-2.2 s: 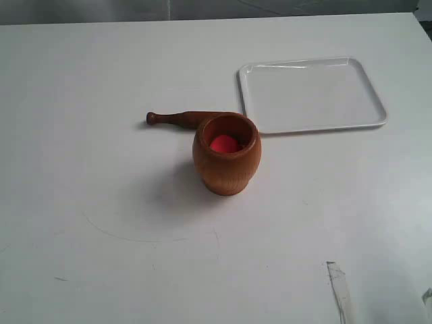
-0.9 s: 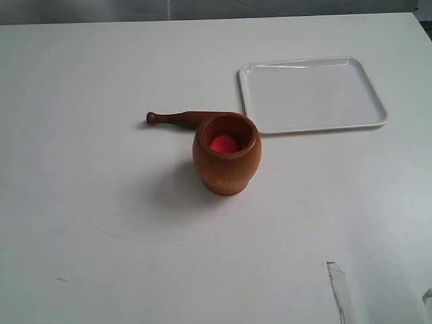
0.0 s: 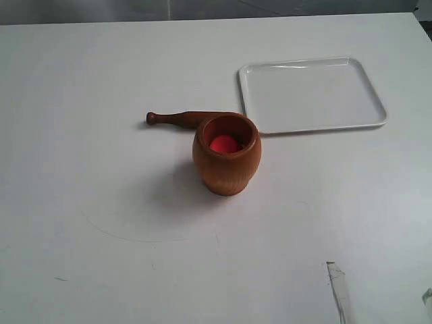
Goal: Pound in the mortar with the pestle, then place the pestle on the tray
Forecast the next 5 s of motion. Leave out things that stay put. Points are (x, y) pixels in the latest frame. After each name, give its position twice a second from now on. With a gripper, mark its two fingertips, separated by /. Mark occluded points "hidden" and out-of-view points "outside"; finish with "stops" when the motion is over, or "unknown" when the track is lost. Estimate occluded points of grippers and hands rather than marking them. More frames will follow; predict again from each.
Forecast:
brown wooden pestle: (190, 120) (190, 120) (190, 120) (190, 120) (190, 120) (186, 98) (180, 30) (195, 9) (214, 12) (222, 40) (222, 84)
robot's right gripper: outside outside (176, 41)/(176, 41) (165, 123)/(167, 97) (156, 128)/(162, 102) (174, 119)/(176, 108) (133, 7)/outside outside outside outside (207, 61)/(223, 52)

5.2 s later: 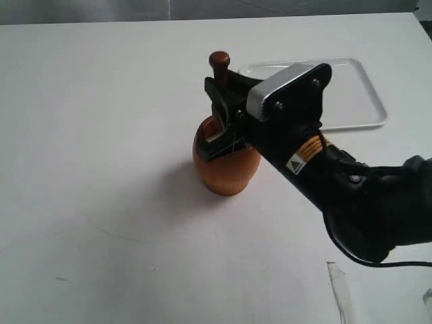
brown wooden pestle: (222, 101) (248, 37) (242, 22) (226, 53) (213, 94) (221, 41) (212, 92) (210, 79) (359, 28) (341, 49) (298, 84)
robot's right gripper: (204, 83)/(219, 75) outside (205, 89)/(220, 82) outside (193, 101)/(207, 92) outside (190, 64)/(207, 53) (189, 87)/(204, 79) outside (306, 17)/(321, 10) (276, 79)/(287, 73)

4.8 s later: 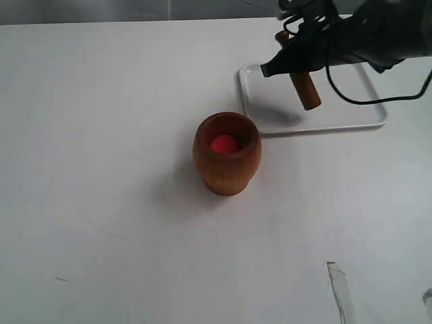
brown wooden pestle: (299, 73) (296, 100) (295, 101) (293, 102) stops
robot's right gripper: (280, 60)/(291, 55) (275, 91)/(285, 86) (274, 37)/(296, 27) outside (401, 84)/(401, 84) outside outside outside outside outside outside

